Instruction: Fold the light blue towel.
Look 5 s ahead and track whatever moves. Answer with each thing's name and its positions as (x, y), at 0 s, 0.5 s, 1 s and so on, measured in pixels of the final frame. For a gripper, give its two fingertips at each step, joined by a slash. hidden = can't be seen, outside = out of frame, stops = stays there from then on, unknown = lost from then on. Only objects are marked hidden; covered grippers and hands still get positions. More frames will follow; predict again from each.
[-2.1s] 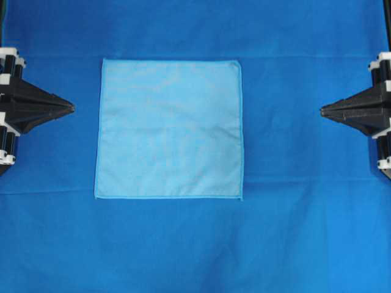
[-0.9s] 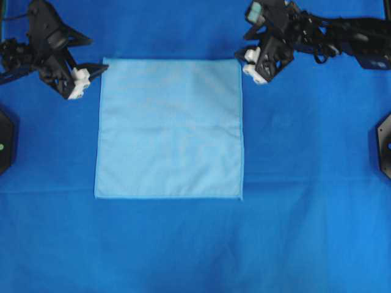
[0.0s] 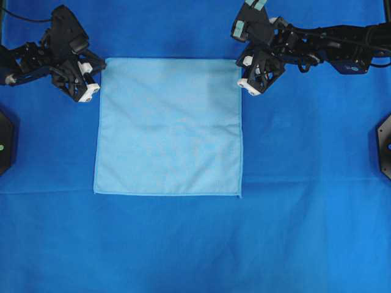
light blue towel: (170, 128) (170, 128) (170, 126) (170, 141) (169, 156) (168, 161) (169, 161) stops
robot's left gripper: (102, 59)/(106, 65) (110, 66)/(112, 70) (107, 60)/(109, 64) (106, 95)/(108, 100) (99, 159)/(99, 165) (101, 179)/(100, 184) (106, 163)/(101, 195) (106, 116)/(108, 148) (104, 111)/(108, 140) (104, 116)/(107, 139) (105, 127)/(105, 132)
robot's right gripper: (234, 66)/(240, 55) (233, 65)/(238, 56) (232, 59)/(237, 49) (228, 98)/(231, 87) (237, 154)/(238, 142) (237, 171)/(238, 159) (234, 182)/(236, 144) (226, 134)/(234, 101) (225, 134)/(234, 102) (227, 137)/(234, 109) (231, 133)/(233, 123)

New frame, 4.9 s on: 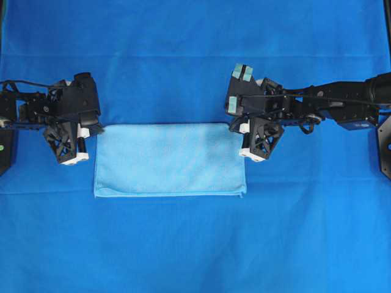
light blue towel: (170, 161) (175, 150) (180, 108) (190, 104) (201, 99) (218, 102) (248, 108) (258, 113) (234, 116) (222, 115) (215, 117)
robot's left gripper: (105, 127)/(105, 132) (109, 117)/(109, 122) (100, 100)/(100, 106) (118, 115)/(118, 122) (181, 167)/(179, 174) (209, 174)/(208, 181) (264, 183)/(262, 190) (265, 185)/(264, 192) (207, 178)/(206, 184) (207, 174)/(205, 188) (198, 149)/(193, 190)
robot's right gripper: (231, 133)/(233, 123) (233, 124)/(236, 113) (248, 106)/(251, 93) (246, 74)/(250, 62) (226, 25)/(231, 13) (216, 18)/(221, 6) (265, 26)/(271, 15) (260, 36)/(266, 25) (212, 42)/(216, 31) (208, 51)/(215, 32) (209, 58)/(220, 24)

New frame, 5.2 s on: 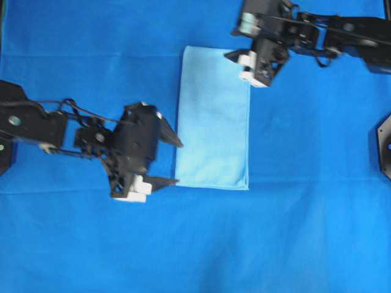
light blue towel: (214, 118) (214, 118) (214, 118) (214, 118) (214, 118) (214, 117) (215, 115) (214, 109) (214, 123) (214, 137) (214, 142)
robot's left gripper: (187, 143)/(181, 186) (149, 77)/(153, 120) (130, 73)/(134, 115) (154, 44)/(165, 81) (176, 24)/(191, 56) (184, 28)/(196, 53) (191, 45)/(193, 50) (192, 33)/(194, 37) (192, 70)/(192, 75) (183, 143)/(183, 149) (181, 159)/(181, 164)
robot's right gripper: (220, 60)/(232, 25) (264, 92)/(275, 55) (279, 105)/(288, 69) (256, 65)/(272, 34) (236, 59)/(251, 31) (238, 58)/(252, 34) (242, 55)/(247, 46) (242, 44)/(248, 34) (245, 74)/(250, 63) (247, 140)/(250, 129) (246, 155)/(249, 144)

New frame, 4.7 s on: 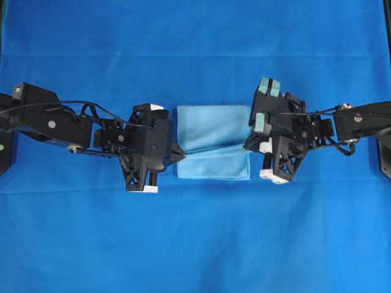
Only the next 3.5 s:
robot's left gripper: (182, 157)/(181, 162) (183, 159)/(182, 165) (189, 145)/(185, 183) (186, 138)/(181, 177) (147, 124)/(141, 166) (89, 110)/(83, 154) (67, 111)/(60, 154) (67, 111)/(61, 154)
robot's right gripper: (247, 150)/(250, 138) (244, 157)/(247, 145) (240, 172)/(247, 140) (247, 174)/(252, 138) (283, 157)/(285, 115) (325, 150)/(324, 109) stops

